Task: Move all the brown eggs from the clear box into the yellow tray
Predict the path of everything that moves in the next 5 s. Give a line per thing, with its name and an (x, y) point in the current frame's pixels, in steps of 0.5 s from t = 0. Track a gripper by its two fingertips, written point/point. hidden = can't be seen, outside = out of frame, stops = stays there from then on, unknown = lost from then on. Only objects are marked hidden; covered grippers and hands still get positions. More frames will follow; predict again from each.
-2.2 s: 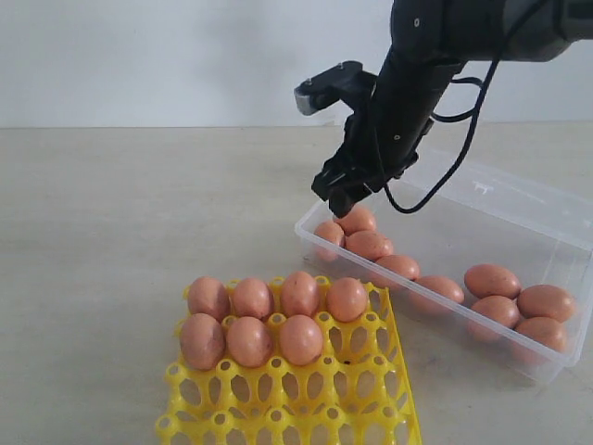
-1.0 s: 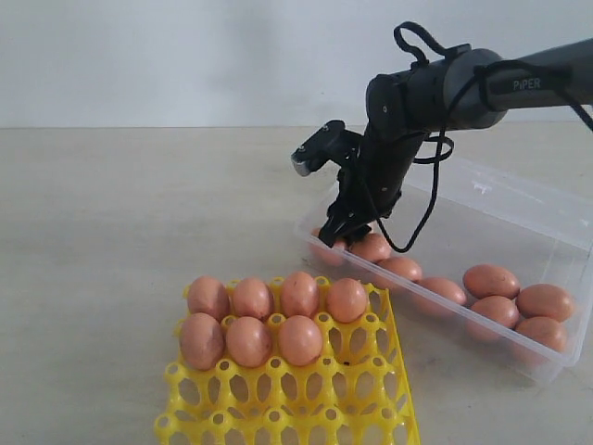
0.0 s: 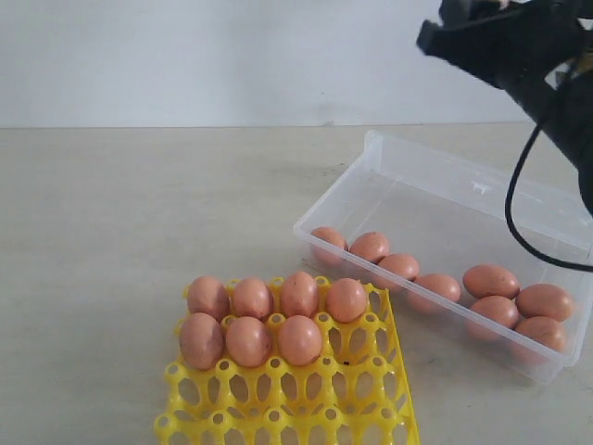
brown egg: (491, 4) (348, 119) (349, 188) (350, 258) (350, 314) (350, 319) (350, 326) (345, 332) (339, 337) stops
robot's right gripper: outside/(493, 4) (318, 135)/(345, 122) (352, 268)/(377, 247) (343, 335)/(367, 315) (324, 333)/(346, 309) (323, 333)/(345, 308) (323, 349)/(344, 322) (322, 354)/(348, 320) (325, 347)/(345, 321) stops

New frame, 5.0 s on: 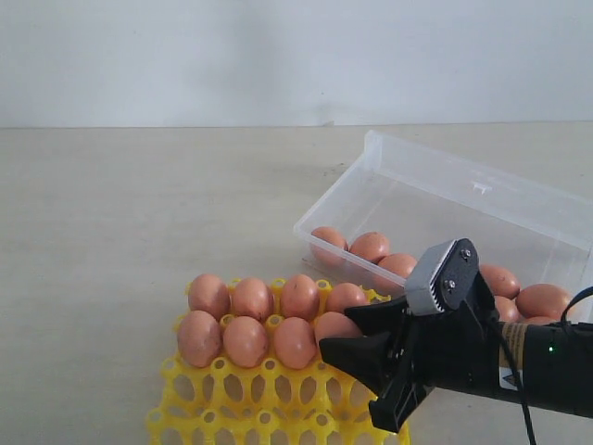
brown egg: (337, 336) (343, 346) stops
brown egg: (369, 248) (369, 248) (369, 248) (368, 250) (367, 251) (366, 252) (362, 250) (365, 243) (378, 228) hidden (116, 311)
brown egg: (491, 282) (491, 282) (491, 282) (491, 282) (491, 282) (491, 282) (486, 281) (483, 279) stops
brown egg: (492, 317) (492, 317) (492, 317) (492, 317) (492, 317) (492, 317) (489, 316) (485, 314) stops
brown egg: (545, 303) (545, 303) (545, 303) (545, 303) (545, 303) (545, 303) (540, 301) (536, 300) stops
brown egg: (538, 339) hidden (538, 339) (538, 339) (538, 339) (538, 339) (534, 338) (531, 336) stops
robot's right gripper: (323, 347)/(343, 320) (321, 340)/(343, 311) (410, 111)/(449, 108) (355, 214)/(384, 207) (344, 220)/(375, 217) (347, 246)/(379, 246) (343, 247)/(375, 247) (339, 259)/(369, 261) (350, 242)/(380, 241) outside (44, 289)/(87, 247)

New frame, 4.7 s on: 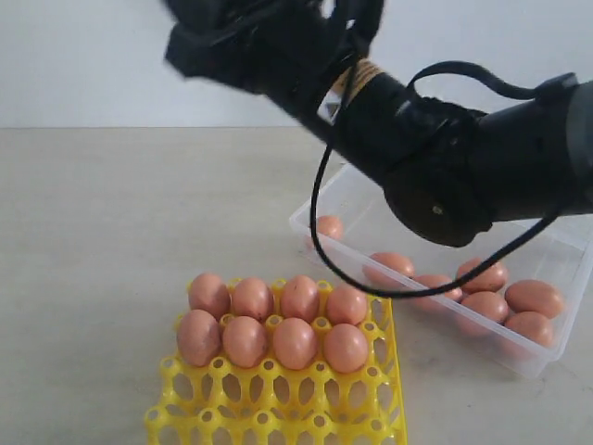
brown egg: hidden (116, 311) (134, 343) (153, 375) (154, 376) (184, 358) (165, 361) (166, 373) hidden hidden hidden
robot's right gripper: outside (71, 331)/(121, 290) (135, 346)/(180, 323) (114, 396)/(158, 364) (112, 401)/(156, 368) (146, 376)/(189, 352) (120, 374)/(164, 343) (135, 393)/(176, 361) (143, 391)/(183, 356) (146, 391)/(189, 353) (151, 393)/(194, 355)

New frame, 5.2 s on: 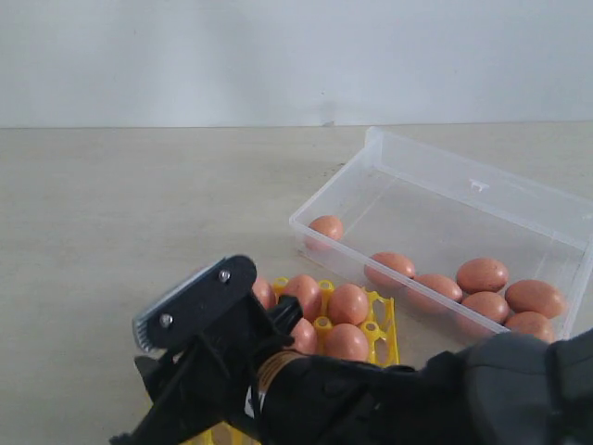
brown egg: (389, 269) (389, 269) (389, 269) (389, 269) (389, 269) (389, 269) (389, 269) (389, 269) (388, 266) (384, 258) (380, 250)
robot's right gripper: (137, 362)/(184, 325) (486, 66)/(511, 68) outside outside (506, 156)/(506, 156) (563, 101)/(563, 101) (405, 165)/(406, 165) (469, 168)/(469, 168) (404, 211)/(428, 170) (386, 252)/(411, 217) (387, 280)/(411, 246)

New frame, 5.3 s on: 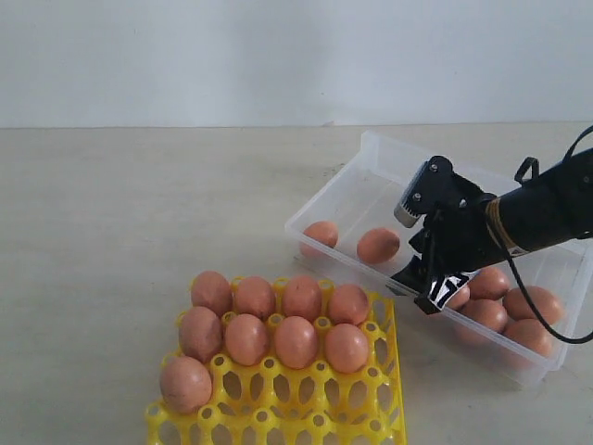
brown egg: (378, 246) (387, 237) (385, 233) (382, 231) (387, 225) (387, 225) (390, 223) (400, 159) (413, 53) hidden (422, 6)
brown egg: (319, 238) (323, 231) (324, 230) (324, 229) stops
brown egg: (448, 292) (456, 279) (457, 276) (457, 275) (459, 276) (458, 274) (456, 269) (455, 269) (458, 272) stops
brown egg: (486, 284) (498, 264) (503, 262) (506, 263) stops
brown egg: (481, 320) (482, 310) (482, 307) stops
brown egg: (533, 305) (533, 295) (533, 293) stops
brown egg: (526, 341) (526, 330) (526, 328) stops
clear plastic box: (449, 256) (452, 248) (452, 246) stops
robot's right gripper: (390, 288)/(409, 250) (389, 270)/(393, 220) (380, 232)/(400, 190) (376, 238)/(401, 203) (379, 227)/(398, 204) (370, 240)/(391, 214) (373, 235)/(393, 215) (377, 201)/(403, 189) (405, 68)/(432, 82) outside (401, 25)/outside

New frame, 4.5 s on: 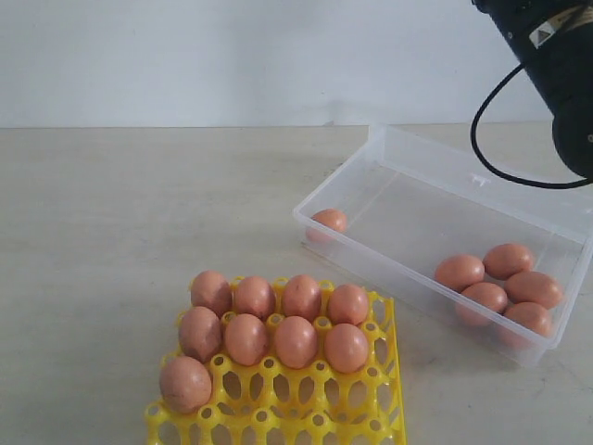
brown egg: hidden (422, 6) (265, 260) (220, 369) (229, 390) (215, 347) (201, 303) (208, 341) (210, 359) (209, 365) (221, 367)
robot's right gripper: outside (401, 25)/outside (235, 279)/(271, 247) (190, 391)/(230, 356) (201, 414)/(238, 377) (205, 380)/(244, 348) (172, 312)/(215, 289) (156, 376)/(201, 342) (184, 366)/(228, 335) (200, 339)/(245, 320) (186, 392)/(233, 365)

